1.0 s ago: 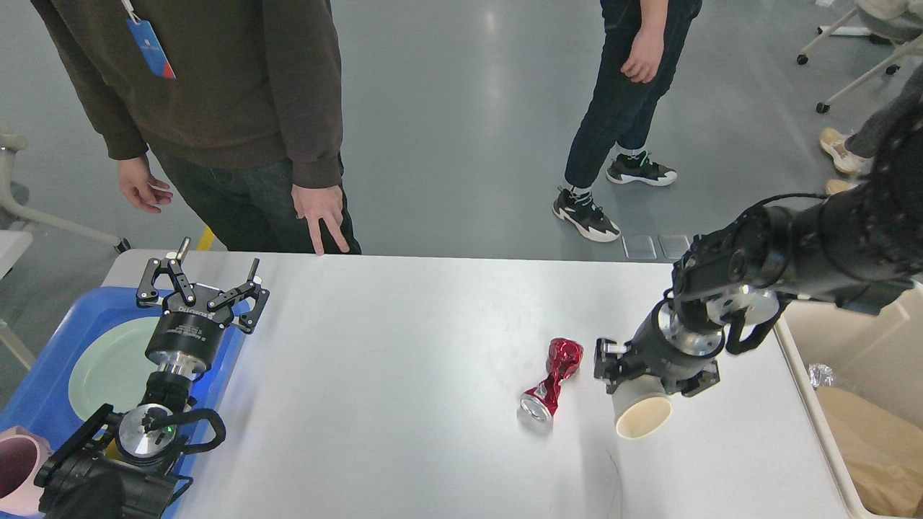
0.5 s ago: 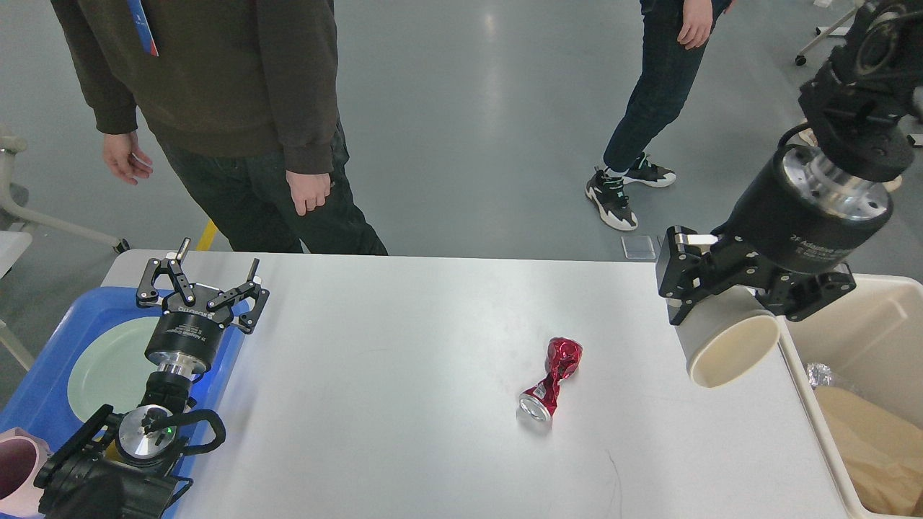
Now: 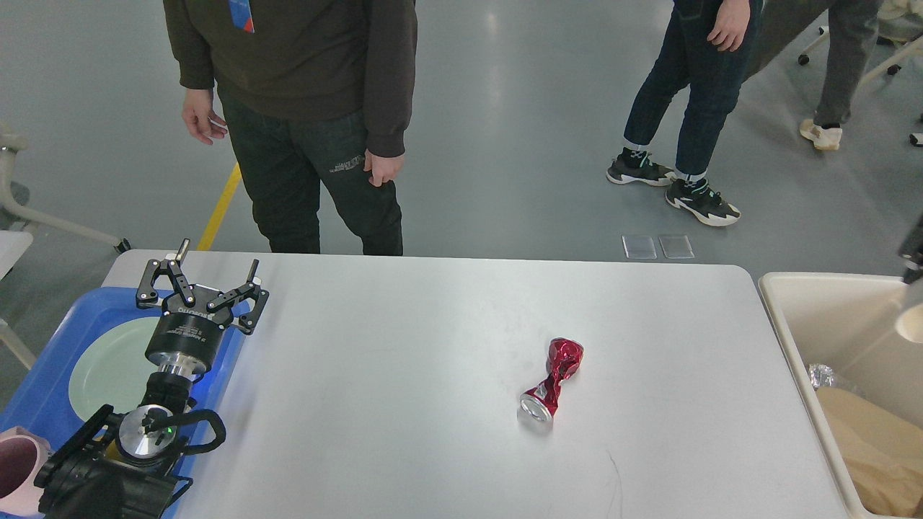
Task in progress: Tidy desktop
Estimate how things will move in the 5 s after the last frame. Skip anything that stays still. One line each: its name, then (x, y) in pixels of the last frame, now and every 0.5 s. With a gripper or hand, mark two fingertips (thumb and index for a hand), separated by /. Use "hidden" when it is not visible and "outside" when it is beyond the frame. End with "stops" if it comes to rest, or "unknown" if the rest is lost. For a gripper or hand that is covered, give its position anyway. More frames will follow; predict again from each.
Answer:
white paper cup: (914, 316) (913, 406) (914, 427) hidden (857, 435) hidden hidden hidden hidden hidden hidden
hand (person in dark sweatshirt) on the left: (226, 125)/(222, 137) (240, 91)/(237, 103) outside outside outside (27, 111)/(29, 121) outside outside outside outside outside
hand (person in dark sweatshirt) on the right: (366, 172)/(375, 185) (338, 168)/(344, 177) (268, 120)/(267, 127) (187, 102)/(189, 111) (169, 135)/(167, 144) (218, 133)/(228, 142) (123, 107)/(133, 115) (68, 155)/(81, 161) outside outside outside
hand (person in jeans): (710, 39)/(718, 48) (775, 57)/(783, 63) (793, 55)/(800, 64) (797, 35)/(803, 45) (840, 27)/(847, 35) (882, 38)/(889, 44) outside outside outside outside outside
robot's right gripper: (891, 281)/(891, 281) outside (912, 436)/(912, 436) (891, 411)/outside (901, 410)/outside (878, 311)/outside (750, 285)/(838, 281) (729, 297)/(833, 291) (660, 268)/(749, 274) (521, 341)/(582, 351) (537, 363)/(589, 379)

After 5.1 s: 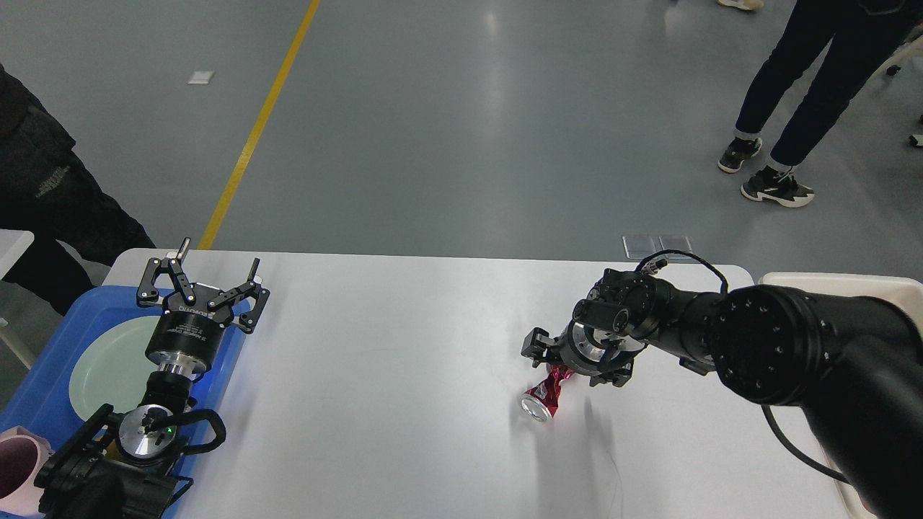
crushed red can: (551, 381) (553, 380) (557, 379) (597, 359) (643, 326) (697, 301) (875, 293) hidden (891, 433) (881, 446) (885, 429)
robot's right gripper: (537, 363)/(589, 379) (542, 388)/(559, 395) (557, 392)/(557, 392) (587, 375)/(587, 375) (657, 349)/(657, 349) (680, 318)/(680, 318) (867, 301)/(867, 301) outside (899, 443)/(899, 443) (875, 422)/outside (891, 324)/(913, 380)

